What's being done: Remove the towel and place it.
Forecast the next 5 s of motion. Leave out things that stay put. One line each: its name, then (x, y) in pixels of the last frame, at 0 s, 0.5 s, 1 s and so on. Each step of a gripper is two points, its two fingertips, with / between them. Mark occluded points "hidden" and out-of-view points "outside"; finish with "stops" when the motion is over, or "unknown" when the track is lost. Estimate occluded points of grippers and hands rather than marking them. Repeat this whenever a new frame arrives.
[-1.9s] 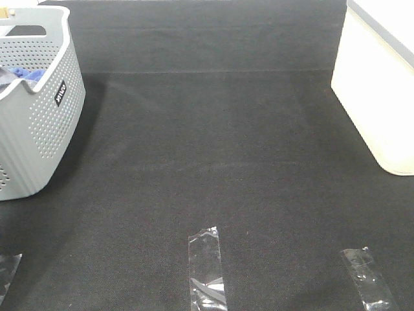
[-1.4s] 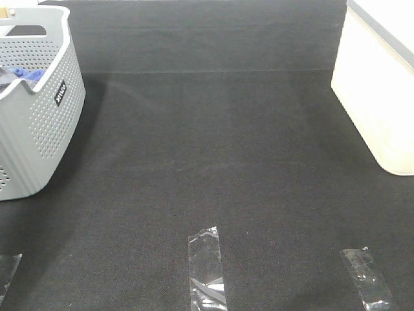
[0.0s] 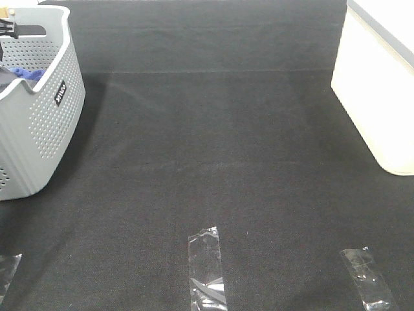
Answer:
grey towel: (8, 79) (8, 77) (9, 73) (5, 66) (10, 57) (13, 52) (38, 53) (98, 63) (118, 63) (105, 53) (137, 70)

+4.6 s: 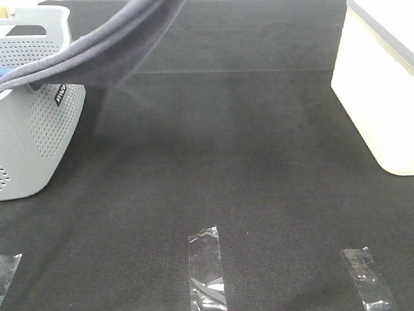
grey towel: (102, 51) (146, 75) (172, 82) (171, 70) (172, 67) (173, 65) (171, 67) (170, 69) (182, 62) (175, 61) (181, 63)
right gripper: outside outside outside outside (300, 145)/(321, 114) (254, 138)/(267, 116) (239, 125)/(255, 111) (242, 105)/(245, 102) (269, 74)/(271, 70) (283, 57)/(285, 53) outside

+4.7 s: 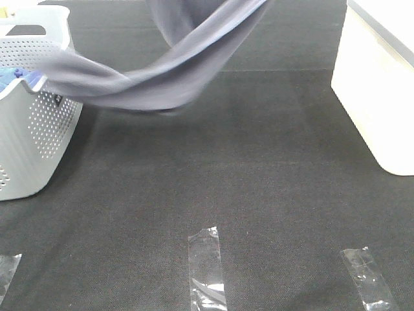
grey towel: (163, 64) (197, 62) (216, 91) (210, 71) (221, 26) (220, 40) (219, 54) (223, 78) (216, 142) (214, 202) (223, 222)
left gripper: outside outside outside outside outside outside outside (114, 43)/(119, 41) (80, 153)/(87, 151) (51, 263)/(59, 261) outside
right gripper: outside outside outside outside outside outside outside (337, 36)/(333, 34) (378, 133)/(374, 129) outside outside

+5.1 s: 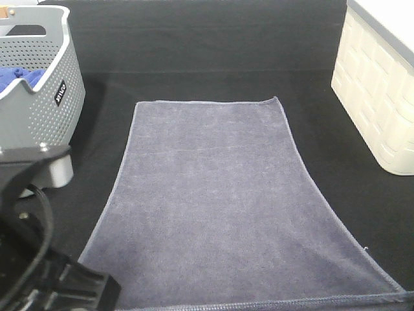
left gripper: outside outside outside (60, 200)/(93, 193) (94, 107)/(124, 114) (110, 101)/(142, 103) (126, 96)/(160, 92) (133, 100)/(166, 95) stops
right gripper: outside outside outside outside (384, 99)/(342, 95) (345, 91)/(315, 89) (306, 82)/(287, 82) (285, 90)/(273, 90) (281, 97)/(271, 97) (278, 103)/(271, 102) (278, 105)/(273, 104)

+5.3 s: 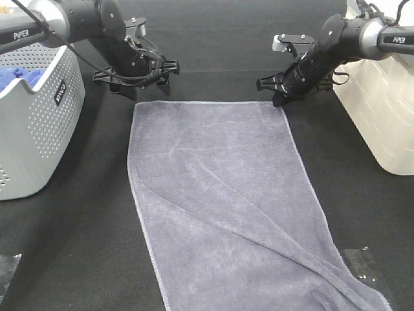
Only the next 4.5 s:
grey towel: (232, 220) (233, 218) (234, 216) (234, 216) (236, 215) (241, 204) (237, 184) (234, 179) (233, 184) (232, 184)
left gripper: (134, 100)/(168, 95) (135, 96)/(166, 92) (136, 95)/(164, 92) (138, 110)/(164, 108) (148, 106)/(151, 106) (147, 78)/(150, 78) (145, 54)/(148, 53) (145, 64)/(149, 63) (146, 69)/(150, 67) (145, 53)/(151, 49)
right gripper: (278, 106)/(274, 105) (283, 98)/(280, 97) (288, 91)/(285, 91) (288, 91)/(285, 91) (288, 89)/(285, 88) (288, 68)/(285, 67) (288, 42)/(285, 41) (284, 50)/(281, 49) (281, 66)/(276, 64) (280, 67)/(271, 65)

